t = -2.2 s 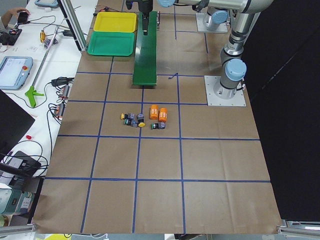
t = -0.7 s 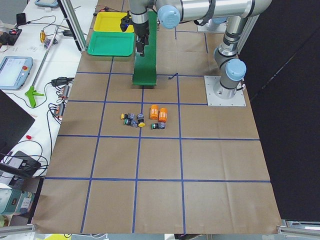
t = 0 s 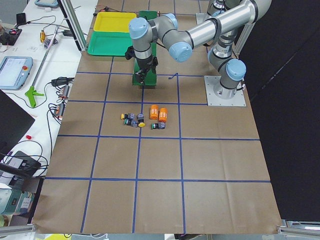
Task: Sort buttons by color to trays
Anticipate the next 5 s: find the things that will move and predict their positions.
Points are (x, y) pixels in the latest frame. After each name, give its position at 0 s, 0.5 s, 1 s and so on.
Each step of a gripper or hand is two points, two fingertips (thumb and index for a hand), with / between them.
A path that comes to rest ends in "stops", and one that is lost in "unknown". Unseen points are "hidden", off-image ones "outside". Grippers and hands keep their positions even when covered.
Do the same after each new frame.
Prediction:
orange cylinder: (154, 112) (154, 112) (154, 112) (154, 112) (155, 112) (157, 113) (157, 111) (154, 104) (151, 94) (148, 83) (146, 71)
orange cylinder: (163, 115) (163, 115) (163, 115) (163, 115) (163, 115) (167, 115) (170, 116) stops
robot's left gripper: (144, 86)/(154, 75) (142, 96)/(155, 89) (140, 104)/(154, 100) (142, 110)/(155, 106) (146, 111)/(159, 107) (149, 113)/(161, 109) (152, 113)/(161, 110) (152, 109)/(159, 107) (143, 85)/(151, 84) (143, 69)/(150, 67) (142, 66)/(149, 65)
robot's right gripper: outside outside outside outside outside outside outside outside outside outside outside/(151, 1)

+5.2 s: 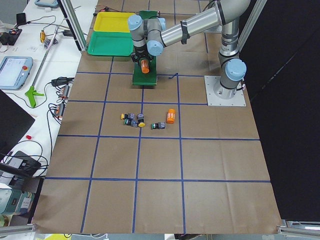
orange cylinder: (145, 66) hidden hidden (146, 51) (146, 46) (146, 42) (147, 38) (147, 34) hidden hidden hidden
orange cylinder: (171, 116) (171, 116) (171, 116) (171, 116) (171, 116) (171, 116) (170, 116) (170, 116) (161, 101) (153, 84) (144, 67)
human hand: outside outside outside (14, 17)/(19, 15) (12, 15)/(16, 12) (9, 14)/(13, 10) (7, 20)/(10, 17) (3, 32)/(7, 30) outside outside outside
robot's left gripper: (141, 66)/(149, 65) (138, 73)/(152, 71) (147, 92)/(161, 89) (158, 105)/(172, 103) (163, 111)/(177, 108) (165, 114)/(179, 112) (165, 116)/(178, 115) (166, 117)/(173, 116) (155, 107)/(162, 106) (142, 83)/(149, 83) (140, 68)/(147, 67)

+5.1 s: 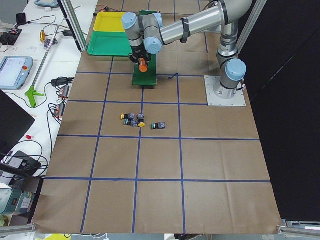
orange cylinder: hidden hidden (148, 13) (148, 11) (148, 7) (146, 7) stops
orange cylinder: (143, 65) (144, 64) (144, 63) (145, 59) (145, 52) (145, 48) (146, 43) (146, 39) (146, 35) hidden hidden
green push button: (158, 125) (158, 125) (158, 125) (158, 125) (158, 125) (158, 125) (158, 125) (157, 123) (152, 112) (147, 90) (143, 72)
robot's left gripper: (140, 67)/(147, 66) (142, 67)/(149, 66) (136, 69)/(149, 67) (133, 87)/(146, 81) (144, 115)/(152, 103) (154, 131)/(158, 118) (157, 132)/(160, 120) (159, 128)/(160, 122) (152, 115)/(154, 110) (143, 87)/(148, 83) (143, 72)/(148, 71)
robot's right gripper: outside outside (160, 0)/(148, 1) (159, 3)/(147, 3) (160, 6)/(148, 6) stops

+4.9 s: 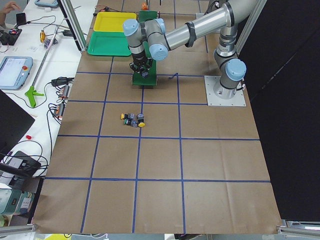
orange cylinder: hidden hidden hidden (147, 16) (147, 13) (148, 9) (151, 8) (156, 9) (161, 9) (164, 10) (166, 10)
green push button: (143, 72) hidden hidden hidden hidden (145, 55) (145, 52) (145, 48) (145, 43) (146, 39) (146, 34)
yellow push button: (141, 121) (141, 121) (141, 121) (141, 121) (141, 121) (141, 121) (141, 120) (142, 120) (143, 120) (144, 117) (145, 108)
robot's left gripper: (142, 73)/(148, 72) (143, 70)/(149, 69) (143, 72)/(149, 71) (137, 79)/(150, 77) (133, 97)/(146, 94) (133, 114)/(145, 108) (136, 119)/(148, 113) (137, 121)/(150, 115) (140, 121)/(149, 116) (142, 120)/(148, 117) (141, 110)/(147, 108)
robot's right gripper: (160, 6)/(148, 6) (159, 6)/(147, 6) (159, 6)/(147, 6) (159, 6)/(147, 6) (159, 6)/(147, 6) (159, 6)/(147, 6) (157, 9)/(145, 9) (154, 18)/(142, 17) (151, 28)/(139, 27) (151, 35)/(139, 35) (152, 34)/(141, 35)

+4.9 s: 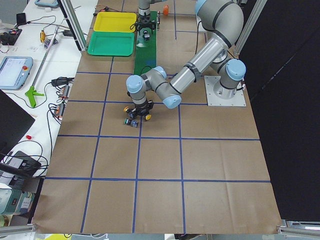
green push button: (146, 35) (146, 29) (143, 24) (138, 18) (134, 18) (129, 33) (125, 43) stops
yellow push button: (146, 114) (143, 88) (143, 75) (145, 69) (147, 64) (148, 59) (148, 55) (148, 50) (148, 45) (149, 40) (149, 36)
robot's left gripper: (142, 114)/(148, 112) (138, 90)/(144, 89) (143, 72)/(148, 71) (144, 69)/(150, 69) (137, 72)/(150, 71) (135, 83)/(148, 80) (135, 95)/(147, 88) (134, 104)/(145, 96) (125, 108)/(136, 101) (123, 112)/(134, 105) (126, 114)/(136, 107)
robot's right gripper: (152, 34)/(141, 36) (151, 31)/(143, 32) (149, 27)/(145, 27) (145, 17)/(140, 17) (135, 22)/(130, 21) (128, 37)/(123, 36) (131, 33)/(120, 30) (147, 14)/(135, 13) (156, 14)/(144, 15) (155, 29)/(143, 28) (155, 35)/(144, 34)

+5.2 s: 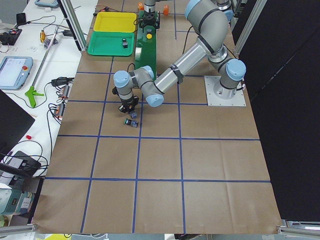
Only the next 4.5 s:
yellow push button: (149, 34) (148, 30) (145, 26) (137, 22) (129, 17) (126, 18) (126, 22) (126, 25) stops
yellow push button: (131, 112) (131, 104) (132, 95) (136, 84) (140, 74) (142, 66) (143, 60) (143, 55) (143, 50) (144, 45)
robot's left gripper: (129, 113)/(134, 110) (128, 108)/(132, 106) (131, 87)/(136, 86) (138, 75)/(142, 75) (138, 71)/(148, 70) (133, 80)/(147, 77) (132, 98)/(143, 90) (127, 114)/(135, 104) (125, 123)/(133, 112) (130, 129)/(136, 118)
robot's right gripper: (155, 34)/(144, 33) (151, 32)/(145, 32) (149, 27)/(144, 26) (143, 16)/(137, 15) (130, 16)/(125, 16) (128, 22)/(121, 21) (132, 13)/(122, 12) (146, 4)/(134, 4) (153, 9)/(142, 9) (154, 16)/(142, 16)

